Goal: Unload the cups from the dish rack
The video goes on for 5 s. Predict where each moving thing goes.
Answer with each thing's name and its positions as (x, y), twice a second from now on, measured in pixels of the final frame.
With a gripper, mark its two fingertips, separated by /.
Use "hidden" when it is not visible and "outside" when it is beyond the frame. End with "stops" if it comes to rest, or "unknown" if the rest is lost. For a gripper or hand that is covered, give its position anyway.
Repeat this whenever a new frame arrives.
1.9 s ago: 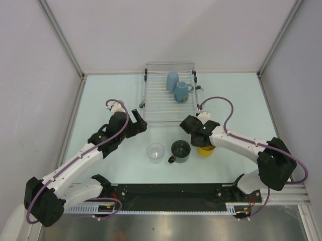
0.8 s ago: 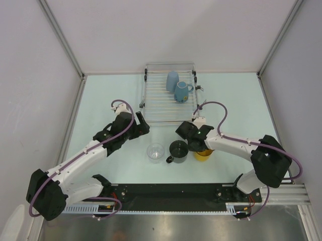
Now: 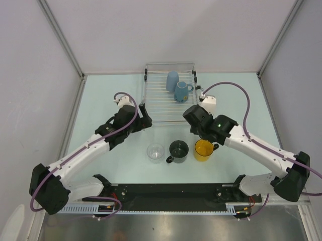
blue mug with yellow flower: (182, 92) (182, 92) (182, 92) (182, 92) (182, 92) (182, 92) (182, 92) (181, 92) (179, 93) (175, 84) (167, 84)
robot's left gripper: (134, 124)/(150, 119) (150, 97)/(168, 96) (163, 90)/(180, 93) (175, 85)/(189, 92) (175, 82)/(189, 87) (176, 86)/(190, 91) (178, 89)/(188, 93) (176, 90)/(187, 94) (174, 89)/(186, 94) (171, 80)/(183, 82) (159, 84)/(167, 82)
robot's right gripper: (195, 125)/(200, 126) (196, 119)/(203, 120) (194, 117)/(201, 118) (195, 117)/(201, 117) (196, 118)/(202, 119) (196, 120)/(203, 120) (196, 121)/(203, 121) (196, 122)/(202, 123) (197, 121)/(203, 122) (197, 119)/(204, 120) (198, 118)/(204, 119)

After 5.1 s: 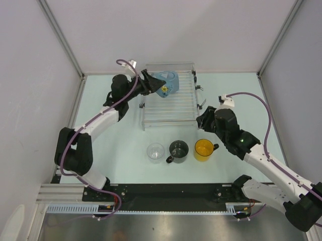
blue mug with yellow flower: (165, 84) (160, 92) (163, 98) (164, 100) (166, 99) (169, 101) (170, 100) (179, 102) (189, 90) (170, 81) (204, 84)
robot's left gripper: (157, 84)/(165, 81) (159, 94)/(159, 90) (163, 98)/(163, 97) (164, 99)/(164, 98) (165, 97)/(166, 96) (169, 101)/(170, 100) (170, 101)/(170, 99) (167, 98)/(167, 96) (144, 95)/(152, 91) (123, 113)/(135, 106) (117, 122)/(131, 113)
robot's right gripper: (198, 118)/(204, 119) (188, 109)/(193, 110) (175, 106)/(179, 106) (174, 106)/(178, 106) (176, 106)/(180, 106) (170, 104)/(174, 104) (170, 104)/(170, 104) (181, 106)/(181, 106) (186, 92)/(186, 92) (161, 86)/(161, 86) (197, 83)/(197, 83)

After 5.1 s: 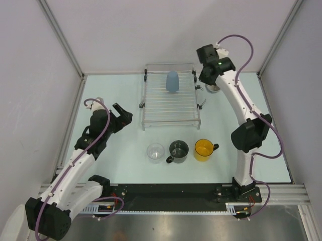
blue mug with yellow flower: (213, 85) (228, 92) (225, 95) (227, 95) (227, 95) (227, 95) (227, 95) hidden hidden (227, 95) (227, 95)
robot's left gripper: (117, 123)/(131, 114) (119, 125)/(133, 117) (121, 127)/(135, 119) (125, 126)/(139, 117) (128, 127)/(142, 119) (128, 126)/(142, 119) (137, 98)/(154, 95) (155, 82)/(171, 83) (161, 77)/(176, 82) (168, 73)/(182, 77) (168, 75)/(182, 79)
robot's right gripper: (207, 82)/(207, 82) (222, 90)/(222, 90) (221, 92)/(221, 92) (223, 91)/(223, 91) (221, 92)/(224, 95) (220, 79)/(225, 83) (204, 71)/(219, 79) (200, 92)/(216, 98) (191, 107)/(207, 111) (184, 112)/(200, 114) (184, 110)/(200, 114)

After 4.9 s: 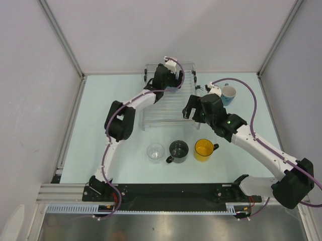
plain blue tumbler: (173, 82) (173, 82) (171, 82) (166, 74) (169, 94) (170, 101) (174, 106) (177, 106) (198, 102) (226, 82) (230, 83)
robot's left gripper: (168, 74)/(182, 79) (170, 76)/(179, 79) (167, 77)/(177, 79) (159, 64)/(170, 64) (167, 88)/(169, 86) (167, 94)/(167, 93) (174, 100)/(174, 100) (176, 101)/(175, 100) (164, 84)/(163, 83) (152, 100)/(159, 94) (145, 109)/(156, 102)
robot's right gripper: (184, 111)/(200, 114) (185, 110)/(200, 113) (185, 109)/(201, 113) (195, 106)/(208, 112) (191, 98)/(200, 102) (179, 107)/(186, 110) (173, 107)/(178, 109) (174, 107)/(174, 107) (193, 107)/(194, 107) (229, 59)/(230, 59) (224, 82)/(225, 83)

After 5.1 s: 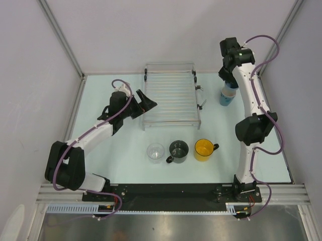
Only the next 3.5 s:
plain blue tumbler: (231, 83) (239, 83) (233, 84) (231, 87) (229, 91) stops
robot's left gripper: (145, 110)/(156, 104) (148, 116)/(160, 110) (150, 117)/(162, 111) (151, 117)/(162, 111) (151, 116)/(163, 111) (152, 118)/(164, 113) (140, 105)/(155, 101) (127, 110)/(145, 107)
robot's right gripper: (226, 81)/(227, 81) (234, 79)/(235, 79) (228, 81)/(229, 81) (227, 83)/(227, 84) (224, 86)/(226, 88) (220, 76)/(228, 83) (208, 73)/(224, 82) (185, 114)/(204, 116)

